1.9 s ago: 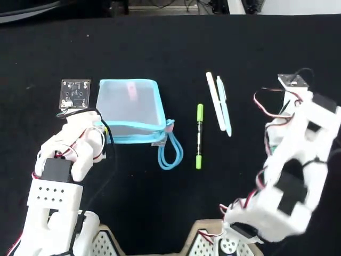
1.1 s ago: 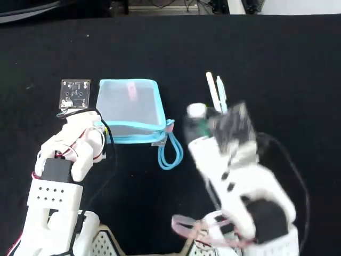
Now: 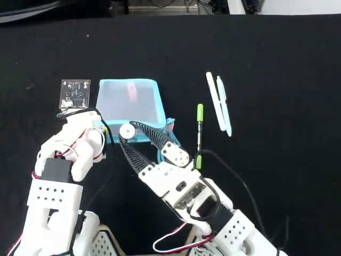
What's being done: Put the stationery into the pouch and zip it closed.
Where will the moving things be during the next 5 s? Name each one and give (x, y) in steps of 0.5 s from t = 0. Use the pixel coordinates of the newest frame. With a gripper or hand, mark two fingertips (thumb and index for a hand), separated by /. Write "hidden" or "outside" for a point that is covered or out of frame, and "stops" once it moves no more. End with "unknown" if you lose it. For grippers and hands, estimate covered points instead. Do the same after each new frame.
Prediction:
green and white glue stick: (128, 132) (131, 127) (130, 130) (129, 134) (131, 134) (134, 123) (136, 112) (136, 107) stops
right gripper: (119, 135)/(130, 122) (120, 130)/(131, 117) (121, 133)/(130, 120) (121, 138)/(129, 125) (126, 143)/(134, 129) (127, 148)/(137, 130) (128, 153)/(140, 131) (160, 130)/(183, 114) (191, 110)/(217, 102) (196, 108)/(219, 104) (195, 111)/(214, 108)

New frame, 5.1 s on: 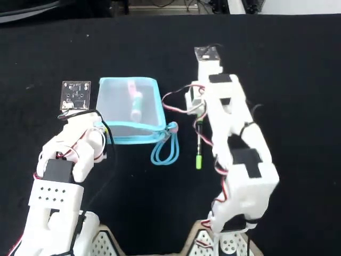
black marker with green caps: (199, 137) (199, 137) (199, 137) (200, 135) (200, 139) (197, 145) (198, 145) (201, 144) (202, 144) (195, 140) (176, 143)
right gripper: (195, 112)/(213, 109) (196, 112)/(212, 110) (196, 113)/(210, 110) (196, 112)/(207, 110) (193, 113)/(202, 111) (188, 119)/(196, 117) (189, 119)/(197, 117) (191, 117)/(199, 115) (192, 116)/(200, 114) (185, 114)/(194, 111) (165, 131)/(177, 123)

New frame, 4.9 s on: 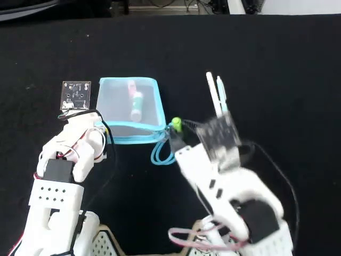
black marker with green caps: (181, 142) (156, 146) (147, 139) (136, 133) (135, 128) (132, 128) (123, 102) stops
right gripper: (169, 129)/(182, 120) (145, 143)/(156, 134) (137, 140)/(147, 130) (131, 135)/(139, 125) (132, 131)/(139, 121) (131, 140)/(141, 126) (132, 145)/(141, 133) (175, 116)/(186, 109) (202, 97)/(217, 94) (211, 85)/(226, 83) (208, 83)/(221, 80)

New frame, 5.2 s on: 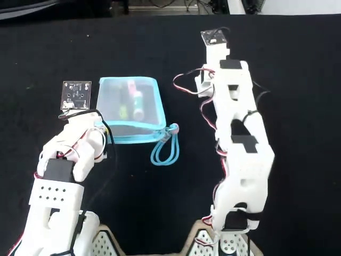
white pen: (216, 101) (216, 101) (212, 109) (213, 132) (213, 139) (212, 140) (210, 146) (207, 154) (207, 155) (208, 146) (200, 133)
right gripper: (207, 83)/(218, 80) (207, 84)/(216, 82) (205, 90)/(212, 87) (204, 112)/(212, 109) (202, 118)/(212, 115) (202, 119)/(211, 116) (199, 125)/(207, 122) (193, 133)/(201, 130) (192, 135)/(200, 131) (194, 124)/(202, 120) (183, 117)/(195, 110)

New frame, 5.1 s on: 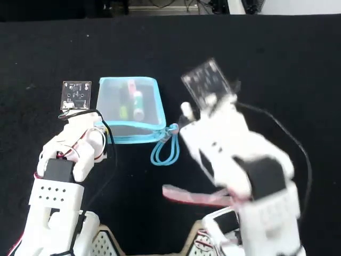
blue mesh zipper pouch: (131, 110) (131, 110) (131, 110) (131, 110) (131, 110) (129, 115) (125, 116) (122, 115) stops
black marker with green caps: (123, 102) (123, 102) (123, 102) (123, 102) (123, 101) (121, 108) (121, 109) (122, 108) stops
white pen: (198, 131) (165, 128) (159, 122) (142, 126) (138, 127) (130, 132) (121, 134) (112, 135) (116, 133) (115, 118) (113, 109)
pink stationery item: (132, 89) (132, 89) (132, 89) (132, 89) (132, 89) (130, 97) (128, 100) stops
left gripper: (96, 123)/(100, 124) (96, 123)/(100, 124) (96, 123)/(100, 124) (96, 123)/(100, 124) (96, 123)/(100, 124) (92, 121)/(95, 122) (88, 118)/(91, 119) (84, 114)/(88, 115) stops
right gripper: (181, 115)/(193, 108) (151, 122)/(163, 111) (145, 113)/(156, 104) (130, 123)/(138, 114) (127, 126)/(135, 118) (120, 133)/(128, 124) (116, 140)/(123, 130) (112, 146)/(120, 134) (115, 144)/(126, 129) (129, 133)/(138, 121) (172, 115)/(191, 106)

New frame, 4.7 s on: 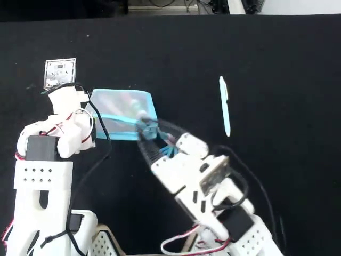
light blue pen: (225, 106) (225, 106) (225, 106) (225, 106) (225, 106) (225, 106) (224, 107) (221, 116) (215, 131) (212, 145) (210, 162)
right gripper: (138, 125)/(143, 118) (194, 108)/(222, 97) (214, 88)/(242, 84) (221, 85)/(243, 84) (221, 81)/(238, 81) (217, 84)/(231, 83) (215, 87)/(225, 85) (212, 97)/(219, 95) (204, 113)/(211, 109) (197, 127)/(205, 123) (197, 138)/(205, 134)
human hand: outside outside outside outside (250, 255)/(240, 245) (235, 255)/(226, 242) outside outside outside outside outside

